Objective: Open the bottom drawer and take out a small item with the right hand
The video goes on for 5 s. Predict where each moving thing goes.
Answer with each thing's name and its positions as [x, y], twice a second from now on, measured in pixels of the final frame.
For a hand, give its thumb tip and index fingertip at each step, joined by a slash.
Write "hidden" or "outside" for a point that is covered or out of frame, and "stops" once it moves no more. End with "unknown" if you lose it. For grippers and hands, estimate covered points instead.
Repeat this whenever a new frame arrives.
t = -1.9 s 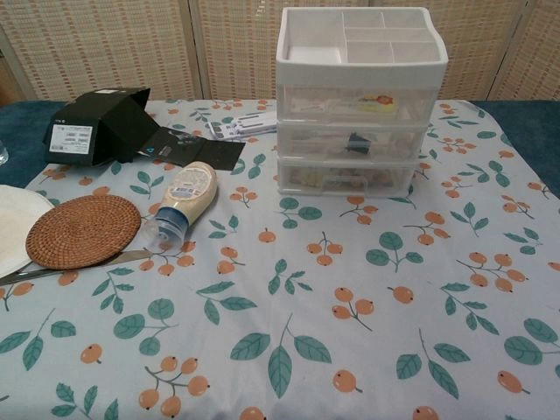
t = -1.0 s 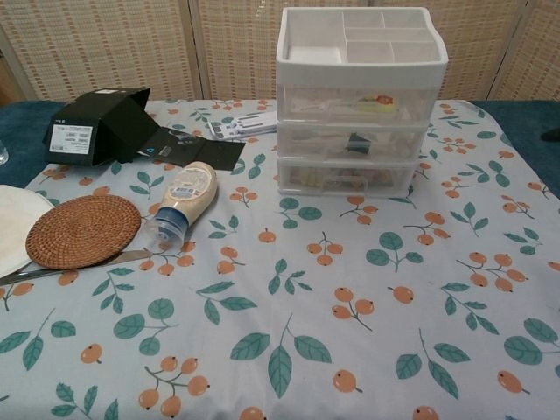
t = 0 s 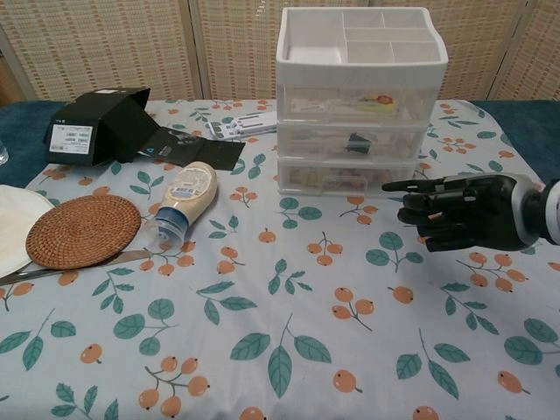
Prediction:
white plastic drawer organizer: [355, 102] [355, 102] [355, 102] [355, 102] [355, 102] [354, 102] [352, 102] [347, 108] stops
clear plastic drawer: [346, 170] [346, 170] [346, 170] [346, 170] [346, 170] [345, 170] [342, 175] [339, 188] stops
yellow binder clip: [312, 176] [312, 176] [312, 176] [312, 176] [312, 176] [311, 176] [306, 181] [301, 195] [303, 200] stops
fluffy pink pom-pom keychain: [359, 168] [359, 168] [359, 168] [359, 168] [359, 168] [359, 168] [356, 171] [355, 181] stops
black five-fingered robot hand: [400, 215]/[383, 187] [371, 212]/[362, 190] [347, 206]/[340, 185] [339, 208]/[334, 187] [331, 210]/[328, 188] [326, 209]/[320, 190] [326, 216]/[316, 196] [325, 234]/[312, 212] [341, 246]/[326, 214] [367, 216]/[342, 179] [380, 218]/[356, 183]

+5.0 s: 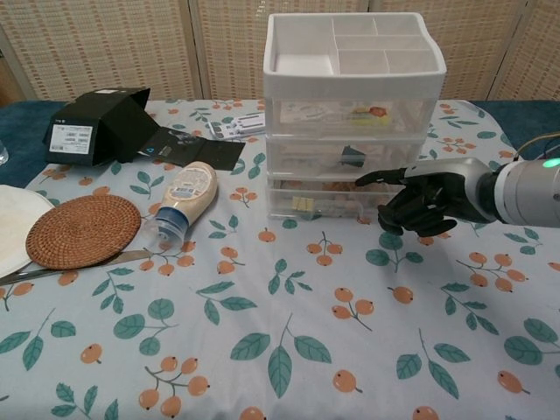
clear plastic drawer: [340, 192] [339, 197] [339, 218] [341, 227] stops
yellow binder clip: [303, 200] [301, 207] [298, 234] [298, 246] [298, 250] stops
fluffy pink pom-pom keychain: [356, 185] [355, 191] [358, 217] [360, 228] stops
black five-fingered robot hand: [380, 218]/[356, 183] [376, 229]/[349, 205] [383, 250]/[350, 233] [390, 248]/[352, 218] [372, 221]/[340, 199] [346, 211]/[323, 190] [340, 208]/[321, 189] [330, 211]/[316, 201] [311, 227]/[302, 217] [300, 235]/[295, 230] [298, 236]/[295, 232]

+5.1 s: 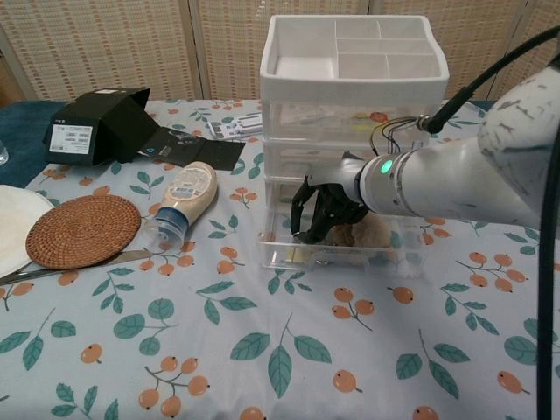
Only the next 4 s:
yellow binder clip: [298, 250] [298, 250] [300, 249] [300, 238] [303, 216] [342, 244] [359, 293] [344, 305] [344, 305]
black five-fingered robot hand: [297, 236]/[295, 233] [297, 238]/[296, 235] [297, 237]/[296, 235] [298, 225]/[299, 224] [303, 202]/[304, 200] [344, 228]/[343, 228] [367, 275]/[359, 276] [381, 234]/[353, 238] outside

